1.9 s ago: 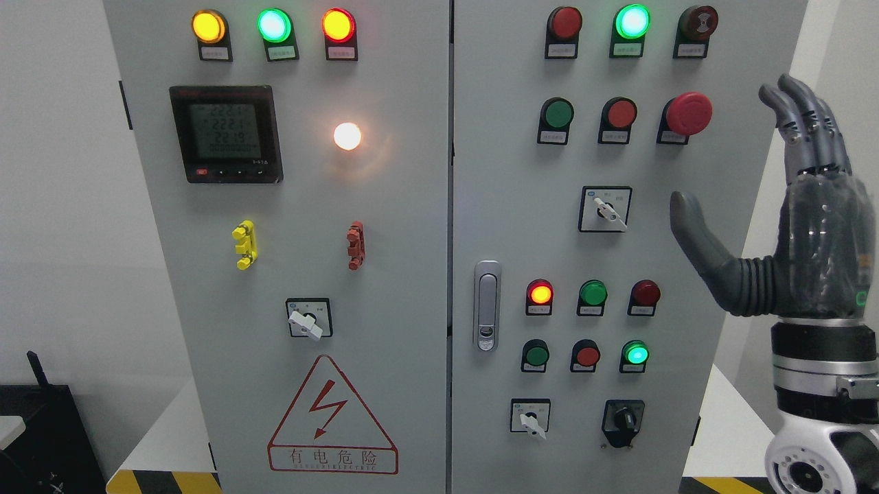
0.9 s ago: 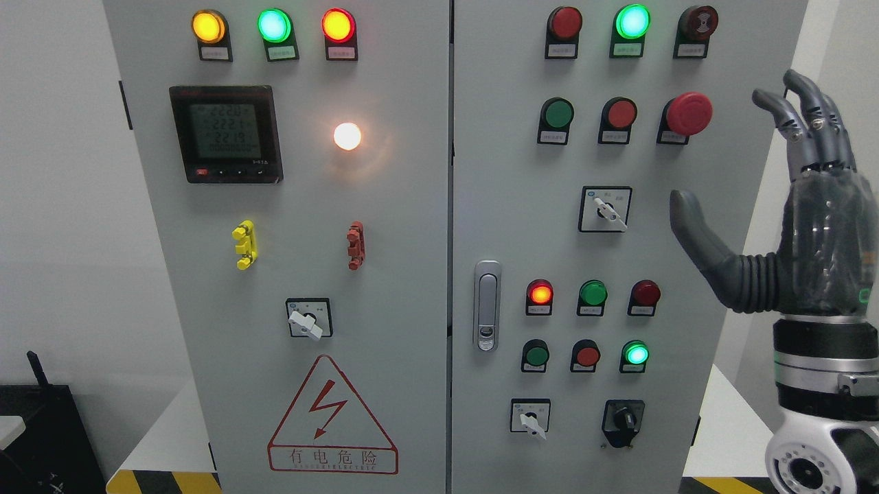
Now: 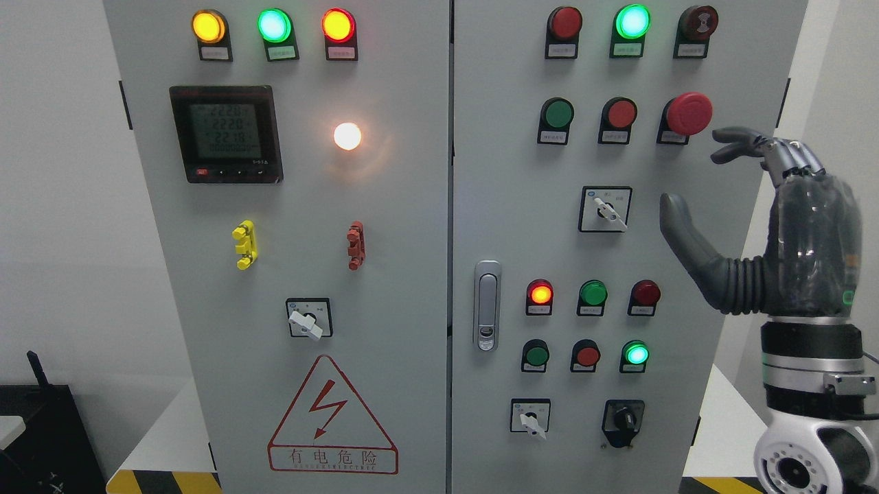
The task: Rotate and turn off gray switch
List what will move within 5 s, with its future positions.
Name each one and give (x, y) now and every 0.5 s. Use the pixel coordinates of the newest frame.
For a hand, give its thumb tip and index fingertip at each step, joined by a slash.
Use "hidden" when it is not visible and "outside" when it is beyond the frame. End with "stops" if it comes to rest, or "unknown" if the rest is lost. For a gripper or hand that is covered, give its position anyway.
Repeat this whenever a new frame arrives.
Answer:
gray robot hand: (668, 196)/(714, 134) (654, 204)/(688, 181) (636, 211)/(674, 207) (617, 218)/(660, 216) (598, 220)/(642, 216) (586, 222)/(633, 214) (579, 221)/(625, 214) (579, 219)/(621, 215) (580, 216)/(621, 215) stops

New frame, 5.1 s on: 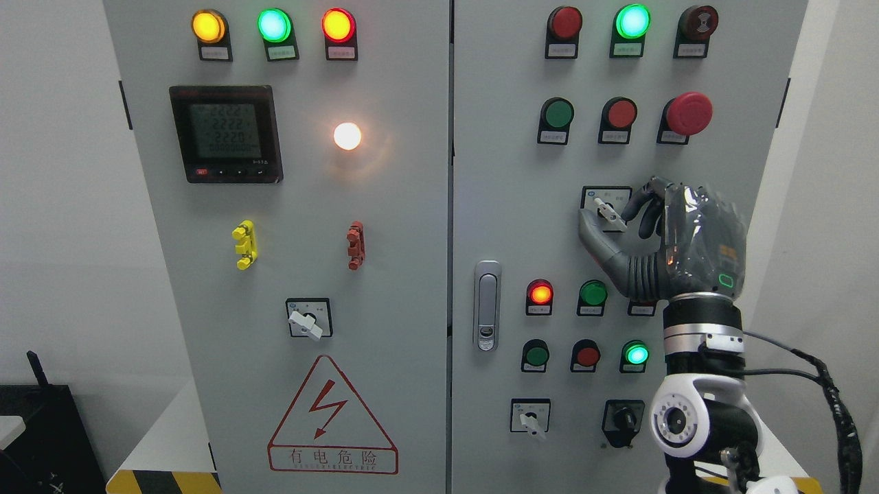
gray robot hand: (584, 211)/(622, 217) (584, 210)/(622, 215) (586, 210)/(622, 217) (591, 207)/(622, 217) stops

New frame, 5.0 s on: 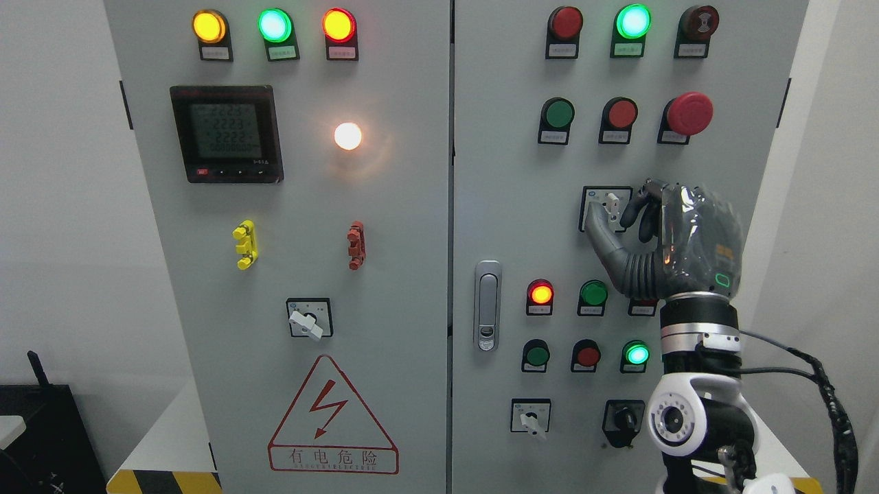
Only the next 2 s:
gray robot hand: (595, 204)/(624, 224) (599, 198)/(629, 220) (608, 196)/(637, 220) (609, 230)/(642, 211) (610, 263)/(647, 202)

